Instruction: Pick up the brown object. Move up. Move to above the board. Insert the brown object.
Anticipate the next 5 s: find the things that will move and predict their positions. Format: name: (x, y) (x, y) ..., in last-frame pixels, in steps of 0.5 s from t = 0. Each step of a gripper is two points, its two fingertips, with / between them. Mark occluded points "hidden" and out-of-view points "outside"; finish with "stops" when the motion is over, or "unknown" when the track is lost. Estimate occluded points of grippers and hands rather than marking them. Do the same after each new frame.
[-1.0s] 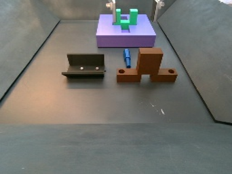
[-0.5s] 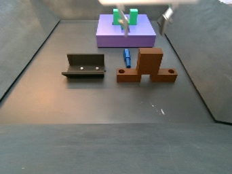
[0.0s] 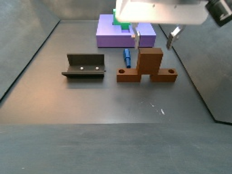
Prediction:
brown T-shaped block: (147, 67) (147, 67) (147, 67) (147, 67) (146, 66) (146, 65) (146, 64) (150, 47) (158, 8) hidden hidden
gripper: (136, 48)/(166, 49) (133, 56)/(161, 57) (134, 60)/(162, 60) (134, 59)/(162, 60) (140, 58)/(153, 58) (139, 56)/(152, 57) (139, 57)/(152, 57) (142, 44)/(156, 44) outside outside outside

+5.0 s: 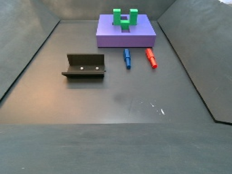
brown T-shaped block: hidden hidden hidden hidden hidden hidden (131, 0) (126, 3) (125, 8) (126, 13) (125, 16)
gripper: outside outside outside outside outside outside outside outside outside outside/(125, 2) (124, 4)/(124, 7)

